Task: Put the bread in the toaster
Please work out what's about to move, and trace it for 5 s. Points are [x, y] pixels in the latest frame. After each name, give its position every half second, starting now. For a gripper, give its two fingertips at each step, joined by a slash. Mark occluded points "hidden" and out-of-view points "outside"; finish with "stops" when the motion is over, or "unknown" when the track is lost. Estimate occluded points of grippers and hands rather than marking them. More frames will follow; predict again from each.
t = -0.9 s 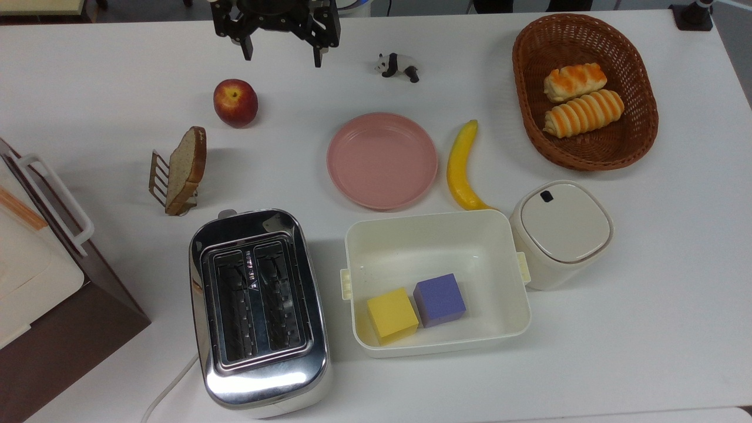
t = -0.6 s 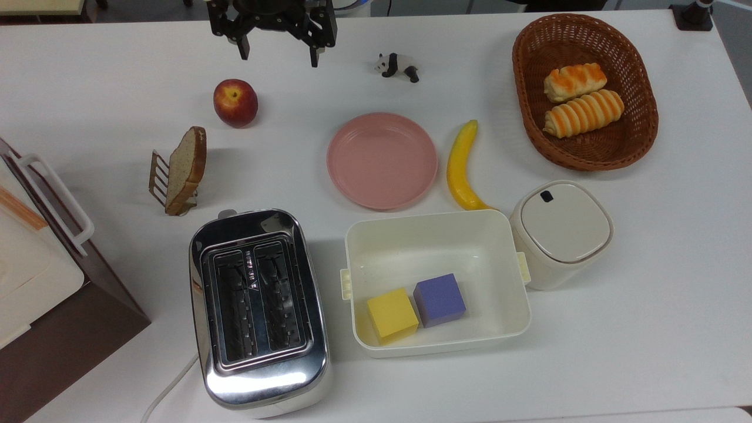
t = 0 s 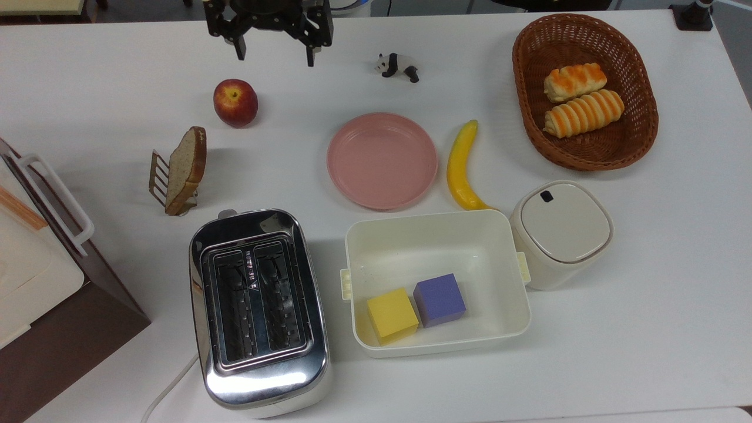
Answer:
slice of brown bread: [186, 170] [186, 170] [186, 170] [186, 171] [184, 173] [177, 175] [157, 144] [203, 145] [229, 184] [239, 218] [245, 240]
gripper: [245, 54]/[309, 60] [175, 84]/[238, 93] [165, 130]/[222, 139] [165, 141]/[219, 148] [187, 149]/[203, 152] [179, 149]/[186, 150] [159, 106]/[165, 107] [204, 103]/[211, 103] [235, 154]/[241, 155] [237, 186]/[243, 187] [246, 191]/[252, 192]

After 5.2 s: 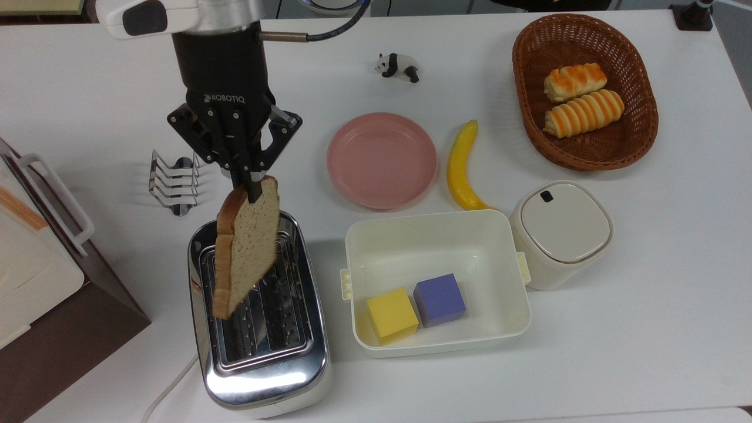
slice of brown bread: [246, 244] [253, 268] [279, 267] [287, 278] [289, 282] [289, 282] [289, 282] [287, 286] [281, 294] stops
gripper: [245, 197]/[252, 198] [249, 224]/[256, 225] [289, 217]/[295, 218] [271, 213]/[316, 214] [242, 210]/[317, 217] [233, 209]/[308, 218] [284, 221]/[355, 228] [223, 254]/[294, 269] [190, 244]/[263, 264] [222, 126]/[291, 144] [218, 62]/[282, 77]

